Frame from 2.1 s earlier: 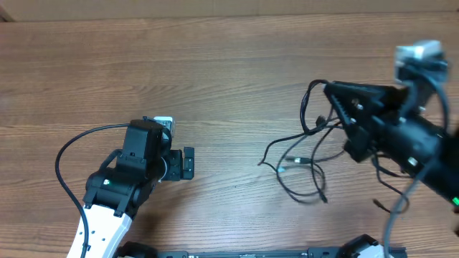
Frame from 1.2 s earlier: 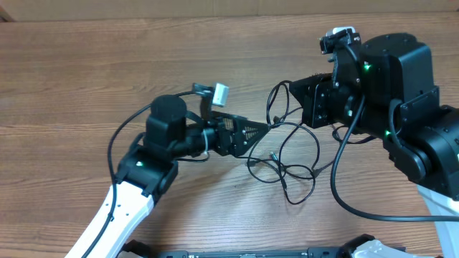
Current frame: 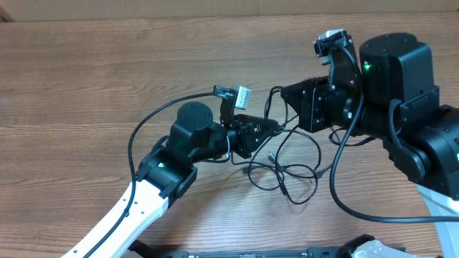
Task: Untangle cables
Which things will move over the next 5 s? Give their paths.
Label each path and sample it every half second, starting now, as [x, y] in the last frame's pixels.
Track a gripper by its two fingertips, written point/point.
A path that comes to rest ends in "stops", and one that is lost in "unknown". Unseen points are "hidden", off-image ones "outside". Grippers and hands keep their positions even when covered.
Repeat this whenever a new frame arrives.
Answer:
short black cable: [305, 128] [296, 113] [275, 108] [276, 101] [291, 109] [351, 117] [420, 146] [441, 186] [441, 147] [439, 160] [438, 172]
black cable with silver plug: [277, 152] [263, 140] [228, 135] [231, 155] [232, 167] stops
long black cable: [288, 166] [273, 153] [238, 142] [245, 176] [250, 196] stops
robot's left gripper: [276, 124]/[276, 124] [265, 97]/[265, 97] [225, 81]/[225, 80] [246, 73]/[246, 73] [223, 93]/[230, 83] [184, 139]/[213, 129] [126, 150]/[165, 141] [117, 155]/[158, 145] stops
robot's right gripper: [285, 93]/[285, 93] [308, 103]/[308, 103] [309, 105]/[309, 105] [303, 106]/[303, 106] [303, 105]/[303, 105] [374, 69]/[374, 69] outside outside outside outside [387, 82]/[421, 105]

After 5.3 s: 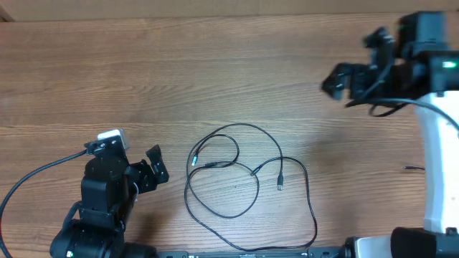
black cable with silver plug: [232, 167] [232, 167] [232, 167] [232, 167] [232, 167] [235, 164] [248, 150] [261, 135] [316, 69] [401, 57] [431, 90]
robot's right gripper: [323, 87]/[359, 93] [250, 145]/[277, 140] [210, 189]/[230, 172] [204, 210]/[219, 188] [195, 208]/[204, 189] [191, 212]/[199, 194] [198, 219]/[198, 219] [220, 145]/[220, 145] outside outside outside

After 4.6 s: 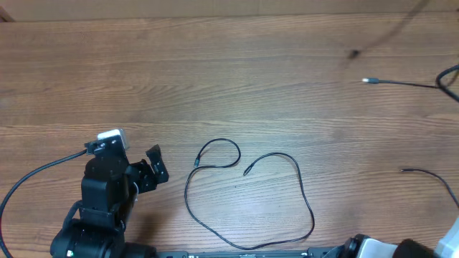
black cable with silver plug: [420, 61] [434, 97] [435, 103] [449, 112] [455, 121] [450, 137] [444, 151] stops
robot's right gripper: outside outside outside outside outside outside [416, 92]/[442, 118] [358, 71]/[386, 89] [268, 107]/[295, 104] [235, 158]/[253, 144] [227, 161]/[228, 160]

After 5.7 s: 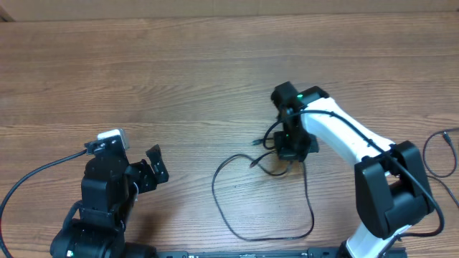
long black cable: [264, 188] [262, 185] [261, 182] [333, 147] [406, 111] [432, 105] [427, 118] stops
robot's left gripper: [117, 158]/[157, 147] [117, 158]/[157, 147] [117, 158]/[157, 147] [117, 158]/[157, 147] [117, 158]/[157, 147] [117, 158]/[157, 147] [117, 158]/[157, 147] [117, 158]/[157, 147] [117, 158]/[157, 147] [123, 145]/[162, 135] [121, 137]/[155, 133]
robot's right gripper: [291, 159]/[291, 159] [291, 164]/[324, 163] [295, 166]/[295, 166] [323, 59]/[323, 59] outside outside [424, 48]/[442, 75] [353, 57]/[384, 72] [349, 54]/[381, 68] stops

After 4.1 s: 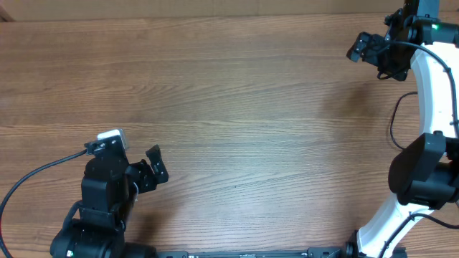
robot's left gripper: [117, 158]/[157, 147] [125, 140]/[163, 131] [118, 140]/[152, 137] [118, 155]/[151, 146] stops
robot's right gripper: [349, 54]/[381, 68] [350, 54]/[381, 68] [350, 55]/[381, 68] [350, 55]/[381, 68] [350, 55]/[381, 68] [350, 55]/[381, 68] [350, 55]/[382, 68] [370, 24]/[407, 38] [349, 37]/[387, 41] [344, 110]/[380, 104] [333, 133]/[365, 132]

